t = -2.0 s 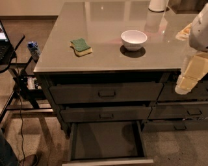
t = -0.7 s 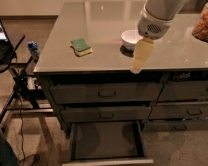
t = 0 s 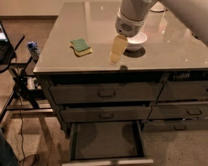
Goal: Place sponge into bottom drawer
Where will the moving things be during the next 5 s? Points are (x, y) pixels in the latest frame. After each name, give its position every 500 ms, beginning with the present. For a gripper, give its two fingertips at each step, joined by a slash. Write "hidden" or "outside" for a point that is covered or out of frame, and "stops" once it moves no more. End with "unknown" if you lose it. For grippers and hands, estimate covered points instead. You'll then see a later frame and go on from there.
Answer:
robot gripper with yellow fingers: (112, 64)/(120, 21) (109, 63)/(117, 21) (100, 61)/(108, 20) (90, 56)/(98, 18) (84, 53)/(93, 18) (80, 51)/(91, 19) (75, 46)/(87, 20) (75, 46)/(87, 21) (73, 47)/(86, 24) (71, 48)/(86, 28) (69, 50)/(85, 31)

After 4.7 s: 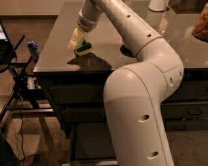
green and yellow sponge: (81, 47) (81, 47) (81, 47) (81, 47) (81, 47) (81, 46) (81, 46) (80, 47) (79, 49) (79, 52) (79, 55)
robot gripper with yellow fingers: (70, 49)/(85, 29) (69, 50)/(85, 31) (69, 51)/(86, 34) (70, 52)/(87, 35) (72, 52)/(86, 38) (74, 52)/(84, 41) (75, 51)/(83, 42) (74, 52)/(82, 43) (73, 54)/(81, 45) (72, 56)/(80, 47) (72, 60)/(80, 51)

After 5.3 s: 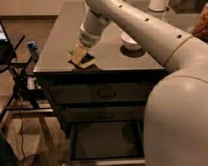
green and yellow sponge: (82, 59) (85, 70) (89, 82) (93, 94) (93, 101) (94, 112) (93, 131) (93, 132) (92, 135) (92, 138) (92, 141)
robot gripper with yellow fingers: (75, 64)/(83, 54) (77, 75)/(85, 64) (80, 88)/(89, 77) (83, 99)/(93, 88) (84, 105)/(93, 94) (85, 116)/(93, 106) (85, 135)/(92, 125) (85, 136)/(92, 127) (85, 138)/(91, 130) (85, 141)/(91, 133) (85, 143)/(91, 136)

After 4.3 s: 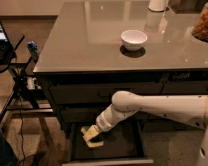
green and yellow sponge: (92, 137) (92, 140) (91, 143) (92, 147) (93, 149) (93, 150) (92, 150) (92, 150) (91, 150) (90, 149) (88, 147)
robot gripper with yellow fingers: (85, 140)/(91, 132) (85, 143)/(91, 135) (85, 145)/(91, 138) (86, 148)/(91, 141) (87, 150)/(91, 144) (87, 151)/(91, 145) (87, 150)/(91, 145) (87, 149)/(91, 145) (86, 148)/(90, 145) (85, 147)/(88, 144) (84, 145)/(87, 144)

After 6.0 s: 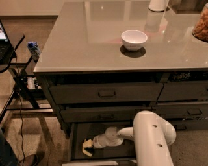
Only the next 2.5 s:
robot gripper with yellow fingers: (83, 146)/(86, 145) (86, 146)/(89, 146) (87, 147)/(90, 146) (87, 147)/(90, 146) (87, 147)/(90, 146) (83, 145)/(92, 145)

